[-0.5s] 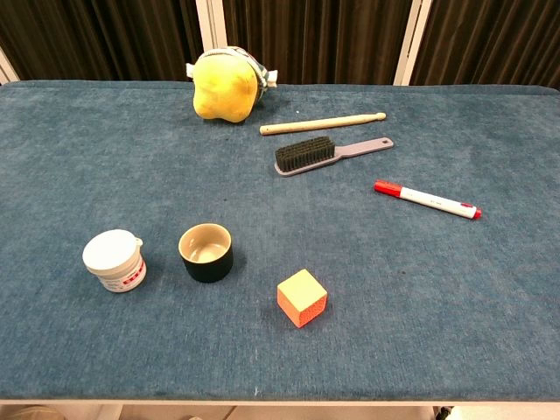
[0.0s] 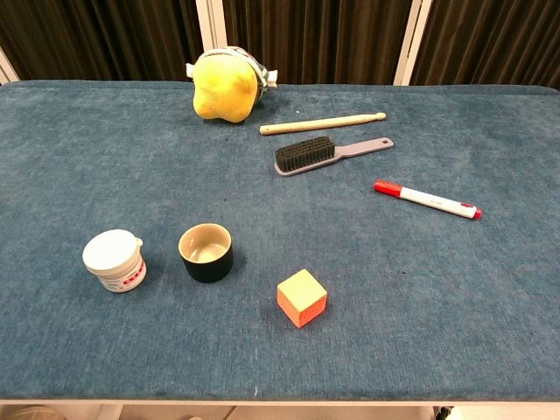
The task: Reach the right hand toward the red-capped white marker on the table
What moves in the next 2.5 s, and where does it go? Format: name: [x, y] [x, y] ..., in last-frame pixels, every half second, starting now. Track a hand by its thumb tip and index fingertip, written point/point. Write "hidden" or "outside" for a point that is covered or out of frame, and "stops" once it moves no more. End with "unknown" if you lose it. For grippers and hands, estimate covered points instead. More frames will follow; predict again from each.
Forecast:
black and silver robot hand: outside outside [478, 207]/[468, 170] [444, 218]/[440, 188] [429, 218]/[431, 194] [429, 207]/[432, 192]

